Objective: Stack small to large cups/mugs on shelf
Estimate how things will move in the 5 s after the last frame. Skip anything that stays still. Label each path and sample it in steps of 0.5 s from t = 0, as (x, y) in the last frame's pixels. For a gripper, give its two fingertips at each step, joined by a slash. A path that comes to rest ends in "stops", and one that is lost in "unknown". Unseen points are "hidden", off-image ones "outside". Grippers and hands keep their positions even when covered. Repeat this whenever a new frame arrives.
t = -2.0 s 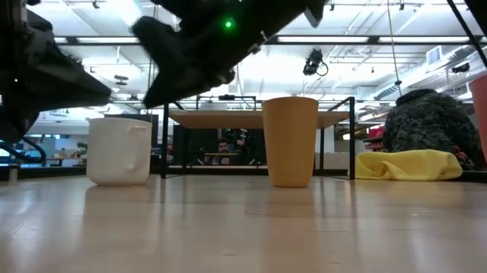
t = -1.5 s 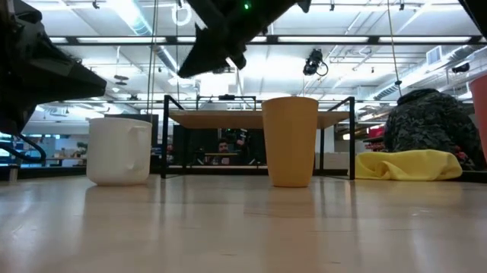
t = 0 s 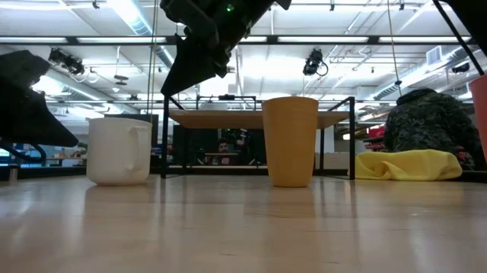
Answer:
white mug: (119, 151) (121, 151) (133, 151) (152, 151) (154, 151) (157, 151) stops
robot's left gripper: (75, 143)/(75, 142) (89, 146)/(90, 145) (114, 142)/(114, 142) (139, 137)/(139, 137) (144, 137)/(144, 137) stops
robot's right gripper: (168, 93)/(168, 93) (169, 94)/(170, 94) (169, 93)/(169, 94) (193, 123)/(193, 123) (204, 157)/(205, 157) (187, 138)/(191, 137) (216, 163)/(219, 161) (199, 148)/(203, 146) (190, 135)/(195, 134) (185, 136)/(190, 136) (188, 139)/(193, 139)

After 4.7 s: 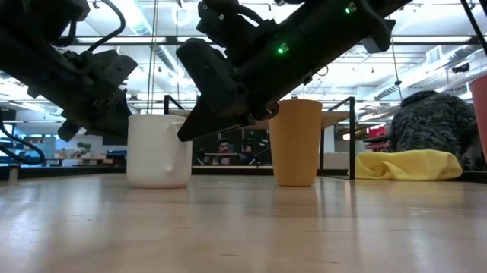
white mug: (159, 151) (161, 151) (161, 151) (163, 151) (164, 151) (164, 151) (165, 151) (166, 151) (166, 151) (168, 151) (176, 148)
robot's right gripper: (185, 136)/(190, 136) (191, 139)/(195, 138) (200, 134)/(205, 134) (192, 128)/(201, 129) (186, 124)/(195, 126) (184, 129)/(193, 131) (186, 140)/(195, 142) (182, 137)/(191, 139) (177, 133)/(186, 136) (175, 133)/(182, 136) (173, 128)/(177, 130)

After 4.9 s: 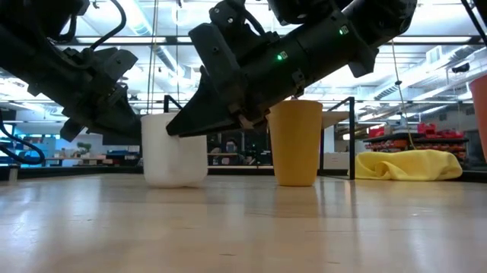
white mug: (174, 149) (183, 142) (183, 127) (186, 79) (209, 26) (223, 17) (219, 52) (214, 74) (208, 86) (206, 89) (206, 92)
robot's left gripper: (148, 139)/(149, 138) (148, 139)/(149, 138) (147, 139)/(147, 138) (138, 138)/(139, 138) stops
robot's right gripper: (173, 129)/(178, 131) (173, 128)/(176, 129) (168, 113)/(169, 114) (169, 62)/(170, 63) outside outside (214, 29)/(214, 29) (208, 50)/(208, 50) (201, 68)/(201, 68) (200, 70)/(200, 70) (199, 77)/(199, 77)

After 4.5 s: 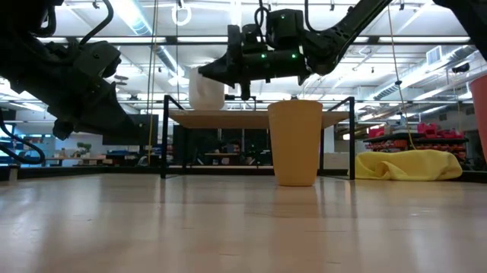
robot's right gripper: (200, 70)/(200, 70) (199, 77)/(199, 77) (199, 79)/(200, 82) (199, 80)/(202, 85) (199, 82)/(202, 87) (204, 76)/(208, 80) (218, 46)/(221, 51) outside/(269, 6) (340, 5)/(341, 15) (453, 13)/(453, 24) outside

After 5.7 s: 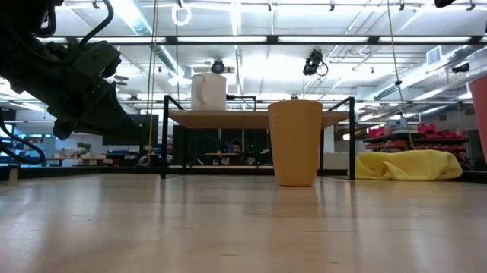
red cup: (484, 125) (484, 125) (485, 125) (485, 125) (481, 130) (478, 114) (446, 86) (393, 60) (341, 35) (308, 36) (287, 55)
robot's right gripper: outside outside outside outside outside outside outside (443, 11)/(443, 11) (349, 20)/(349, 20) (304, 33)/(304, 33) (281, 55)/(281, 55)

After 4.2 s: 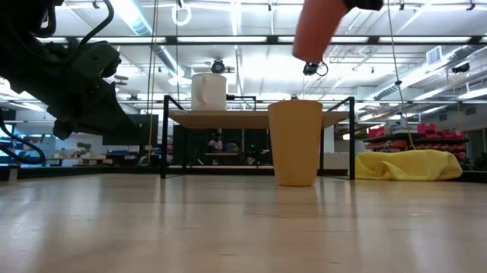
white mug: (208, 93) (208, 93) (208, 93) (208, 93) (208, 93) (212, 93) (220, 93) (229, 93) (234, 93) stops
red cup: (320, 24) (300, 44) (279, 63) (274, 68) (272, 69) (273, 71) (278, 74) (285, 80) (288, 85) (289, 87) (287, 90)
wooden shelf with black frame: (259, 130) (259, 130) (259, 130) (259, 130) (259, 130) (262, 130) (270, 130) (279, 130) (285, 130) stops
robot's left gripper: (139, 139)/(140, 138) (152, 137)/(153, 137) (131, 142)/(131, 142) (121, 129)/(122, 129) (135, 127)/(136, 127) (146, 122)/(146, 121) (160, 124)/(160, 124) (173, 125)/(173, 125) (179, 120)/(179, 119) stops
robot's right gripper: (332, 25)/(332, 25) (282, 39)/(282, 39) (283, 59)/(283, 60) (282, 63)/(283, 63) (281, 63)/(281, 63) (279, 64)/(279, 64) (282, 65)/(282, 65) (297, 74)/(297, 74) (295, 75)/(295, 75) (296, 81)/(296, 81) (295, 83)/(295, 83)

